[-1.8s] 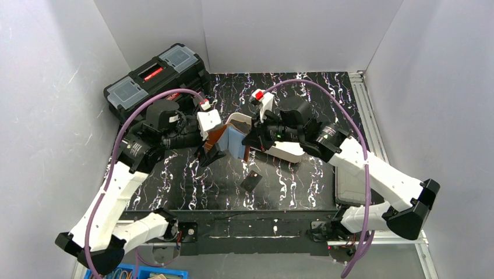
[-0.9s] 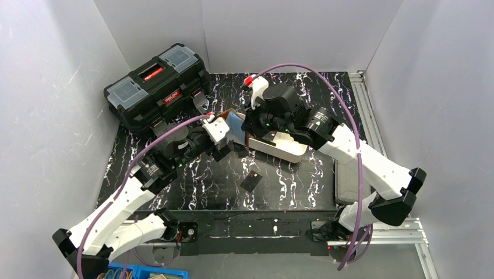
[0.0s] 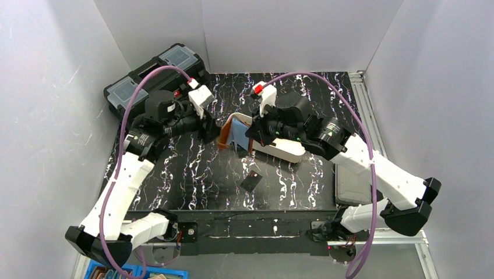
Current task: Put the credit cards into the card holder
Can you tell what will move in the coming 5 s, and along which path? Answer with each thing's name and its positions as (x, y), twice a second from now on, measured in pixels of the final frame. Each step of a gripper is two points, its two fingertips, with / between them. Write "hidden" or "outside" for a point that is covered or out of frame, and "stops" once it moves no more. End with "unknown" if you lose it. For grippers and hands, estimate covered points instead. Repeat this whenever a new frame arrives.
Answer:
brown card holder with blue lining: (235, 135) (233, 135) (232, 134) (232, 134) (229, 135) (225, 139) (221, 142) (217, 144) stops
robot's left gripper: (217, 117)/(225, 129) (217, 105)/(230, 126) (222, 112)/(234, 131) (225, 120)/(232, 130) (226, 127)/(226, 127) (224, 131)/(224, 131) (211, 133)/(211, 133) stops
robot's right gripper: (246, 133)/(246, 133) (244, 133)/(244, 133) (244, 132)/(244, 132) (242, 133)/(242, 133) (243, 134)/(243, 134) (239, 142)/(242, 139) (249, 129)/(258, 126) (249, 126)/(257, 128) (247, 124)/(254, 126) (247, 128)/(253, 130) (244, 130)/(250, 132)

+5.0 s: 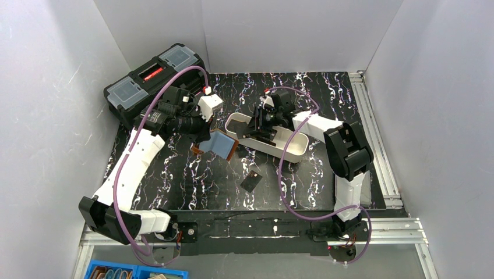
brown card holder with blue lining: (217, 145) (217, 145) (216, 140) (217, 134) (222, 131) (226, 129) (225, 130) (226, 142) (227, 141) (226, 134) (226, 136)
black credit card: (242, 129) (238, 129) (245, 128) (253, 116) (240, 123) (230, 129) (229, 131) (229, 132) (229, 131) (230, 129) (232, 133)
robot's left gripper: (209, 136)/(209, 136) (209, 136)/(209, 136) (208, 130)/(208, 130) (209, 128)/(209, 128) (216, 126)/(216, 126) (217, 123)/(217, 123) (215, 126)/(215, 126) (219, 138)/(219, 138) (218, 134)/(218, 134) (219, 125)/(219, 125) (226, 151)/(226, 151)
robot's right gripper: (244, 132)/(249, 134) (244, 133)/(244, 133) (251, 130)/(251, 130) (251, 126)/(251, 126) (237, 136)/(237, 136) (237, 135)/(237, 135) (236, 138)/(236, 138) (235, 138)/(235, 138) (233, 136)/(233, 136) (231, 132)/(231, 132) (243, 149)/(243, 149)

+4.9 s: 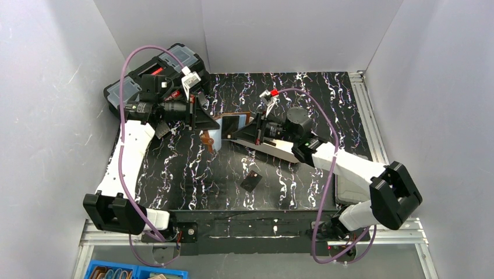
brown card holder with blue lining: (226, 129) (227, 154) (227, 179) (226, 183) (226, 186) (226, 188) (226, 189) stops
black credit card: (230, 128) (236, 148) (242, 167) (235, 167) (231, 173) (230, 178) (231, 179) (232, 179) (232, 179) (236, 184) (236, 188)
robot's left gripper: (220, 126)/(220, 126) (227, 162)/(227, 162) (223, 172)/(223, 172) (221, 173)/(223, 174) (214, 169)/(219, 175) (213, 149)/(218, 163) (230, 176)/(223, 193) (223, 184)/(219, 192) (212, 186)/(211, 189) stops
robot's right gripper: (233, 134)/(233, 134) (246, 158)/(246, 158) (249, 176)/(249, 176) (240, 172)/(240, 172) (236, 183)/(236, 183) (237, 182)/(237, 182) (237, 182)/(237, 182) (237, 181)/(237, 181) (237, 181)/(237, 181) (241, 189)/(241, 189) (240, 188)/(240, 188)

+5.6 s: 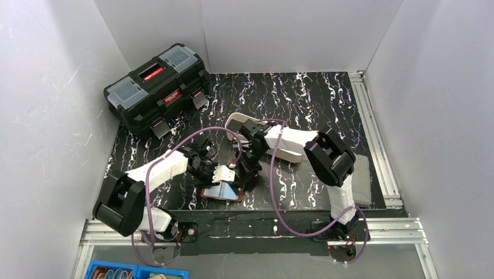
black credit card: (236, 183) (232, 186) (230, 187) (228, 187) (226, 185) (225, 184) (224, 183) (222, 185) stops
robot's right gripper: (240, 186)/(240, 186) (235, 187)/(235, 187) (234, 189)/(234, 189) (233, 188)/(233, 188) (230, 185)/(230, 185) (227, 182)/(227, 182) (225, 182)/(228, 182) (224, 186)/(227, 185) stops

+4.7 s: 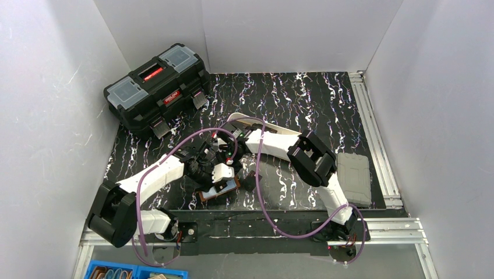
robot's left gripper: (209, 190)/(209, 191) (200, 182)/(200, 183) (197, 185)/(197, 186) (197, 187)/(197, 188) (197, 187)/(197, 188) (197, 187)/(197, 188) (200, 189)/(200, 189) (202, 191)/(202, 191) (206, 186)/(206, 186) stops
robot's right gripper: (222, 183)/(223, 183) (222, 184)/(224, 183) (223, 183)/(225, 182) (223, 183)/(225, 183) (221, 183)/(224, 183) (218, 185)/(224, 184) (221, 185)/(228, 183) (222, 186)/(229, 183) (227, 185)/(235, 182) (227, 183)/(233, 180) (225, 177)/(230, 174)

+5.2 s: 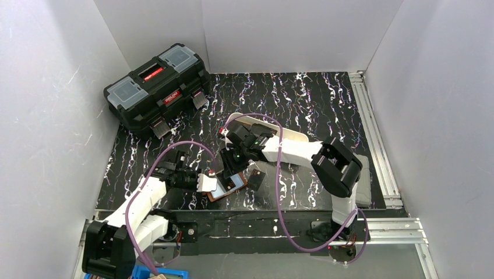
robot's left gripper: (206, 185)/(206, 185) (205, 173)/(205, 173) (213, 180)/(213, 180) (208, 188)/(208, 188) (207, 188)/(207, 188) (207, 187)/(207, 187) (206, 174)/(205, 178) (220, 172)/(220, 173) (227, 172)/(227, 173) (227, 174)/(227, 175) (225, 178)/(225, 179)
robot's right gripper: (225, 176)/(230, 174) (235, 175)/(242, 172) (237, 170)/(246, 167) (233, 173)/(241, 171) (234, 174)/(237, 174) (233, 174)/(233, 174) (231, 168)/(231, 168) (233, 171)/(233, 171) stops

